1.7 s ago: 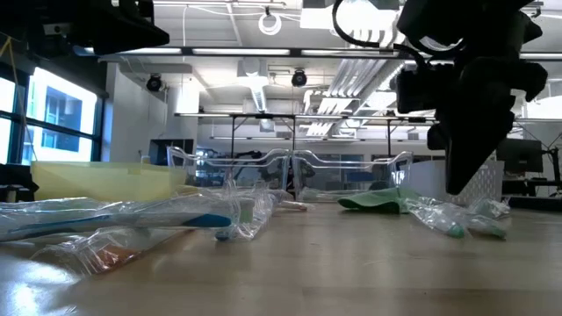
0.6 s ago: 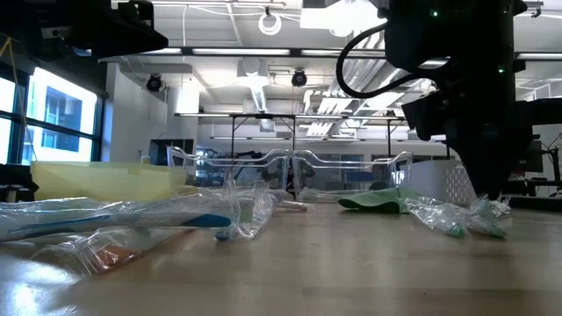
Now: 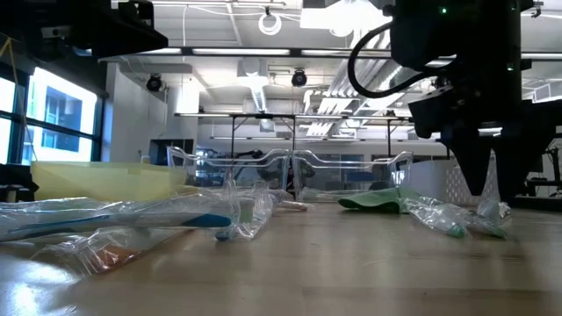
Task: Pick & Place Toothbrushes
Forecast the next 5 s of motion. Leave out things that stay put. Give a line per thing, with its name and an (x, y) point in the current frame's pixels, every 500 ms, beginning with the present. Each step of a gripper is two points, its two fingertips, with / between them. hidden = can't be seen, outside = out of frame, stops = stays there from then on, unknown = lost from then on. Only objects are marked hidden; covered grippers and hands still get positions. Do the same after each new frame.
green wrapped toothbrush: (492, 212) (493, 212) (505, 213) (502, 200) (472, 169) (423, 126) (365, 93) (358, 94) (333, 96) (332, 113) (340, 138)
green wrapped toothbrush: (435, 218) (435, 218) (432, 217) (418, 217) stops
green wrapped toothbrush: (470, 219) (470, 219) (465, 219) (452, 218) stops
robot's right gripper: (504, 198)/(478, 192) (510, 221)/(485, 213) (509, 221)/(504, 219) (501, 209)/(499, 208) (496, 182)/(495, 182) (414, 125)/(413, 125) (357, 90)/(357, 90) (351, 91)/(351, 91) (321, 90)/(322, 89) (324, 108)/(324, 108) (337, 135)/(337, 135)

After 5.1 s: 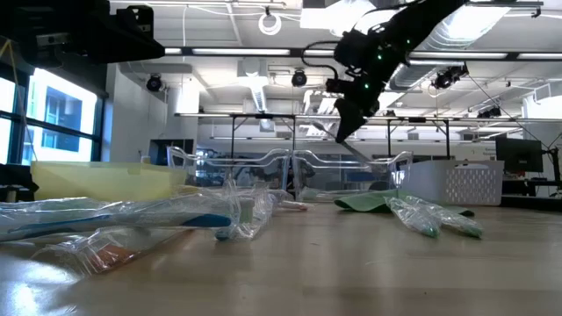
green wrapped toothbrush: (342, 143) (339, 165) (337, 186) (336, 195) stops
robot's left gripper: (163, 52)/(161, 53) (163, 54)/(161, 55) (163, 54)/(161, 55) (163, 54)/(161, 54) (163, 54)/(161, 54) (163, 54)/(161, 54) (163, 54)/(161, 54) (163, 53)/(161, 53) (159, 44)/(157, 43) (158, 43)/(156, 43) (172, 66)/(169, 66)
robot's right gripper: (340, 140)/(340, 140) (348, 152)/(349, 152) (345, 144)/(349, 143) (337, 76)/(339, 78) (330, 48)/(332, 51) (326, 31)/(326, 37) (330, 4)/(330, 9) outside outside outside (380, 12)/(378, 16)

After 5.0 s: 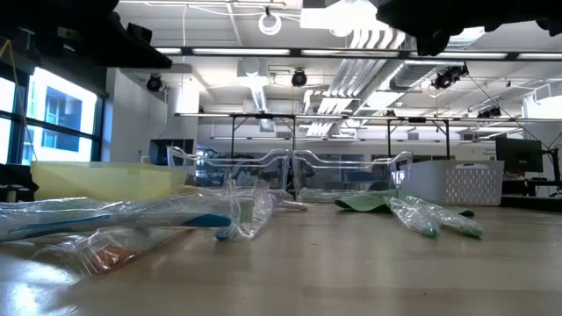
robot's left gripper: (172, 66)/(169, 66) (176, 81)/(168, 82) (184, 118)/(175, 122) (197, 148)/(192, 148) (204, 165)/(200, 166) (202, 182)/(200, 183) (202, 185)/(199, 186) (217, 172)/(215, 174) (206, 200)/(203, 202) (205, 207)/(202, 208) (205, 206)/(204, 207)
robot's right gripper: (380, 12)/(378, 16) (376, 65)/(376, 67) stops

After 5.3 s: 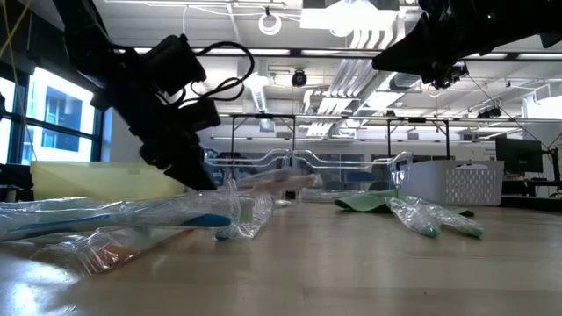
orange wrapped toothbrush: (254, 189) (277, 140) (289, 87) (284, 52) (276, 22) (265, 45) (247, 92) (231, 124) (231, 155) (233, 173) (230, 181)
purple wrapped toothbrush: (249, 188) (253, 164) (254, 153) (276, 169) (303, 192) (313, 201) stops
robot's left gripper: (217, 197)/(217, 197) (246, 162)/(246, 162) (266, 115)/(266, 115) (272, 71)/(271, 70) (267, 45)/(267, 44) (253, 77)/(252, 76) (226, 114)/(227, 114) (207, 127)/(207, 127) (213, 155)/(213, 155) (209, 175)/(209, 175) (211, 173)/(212, 175)

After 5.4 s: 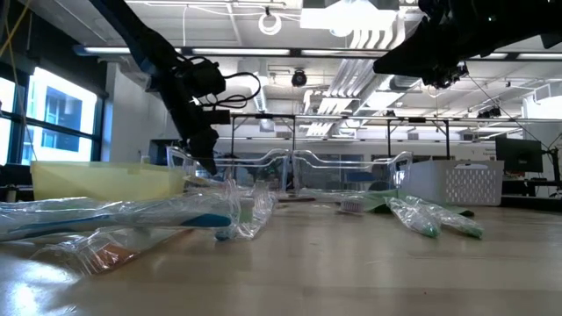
robot's left gripper: (212, 172)/(213, 174) (233, 153)/(234, 153) (250, 138)/(252, 138) (251, 138)/(252, 137) (251, 138)/(252, 138) (252, 137)/(253, 136) (257, 135)/(257, 136) (271, 69)/(270, 70) (239, 40)/(236, 42) (218, 1)/(210, 4) outside

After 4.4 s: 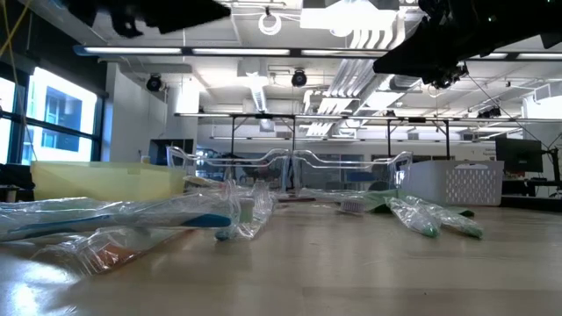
robot's left gripper: (229, 13)/(222, 15) outside outside outside outside (208, 0)/outside (215, 13)/(208, 11) (213, 20)/(206, 17) stops
robot's right gripper: (375, 66)/(375, 68) (374, 60)/(374, 63) (374, 23)/(373, 27) (335, 59)/(336, 62) (325, 96)/(325, 98) (327, 106)/(331, 113) (334, 127)/(339, 132) (331, 186)/(338, 185) (336, 198)/(344, 198) (336, 197)/(343, 197) (311, 171)/(317, 172)

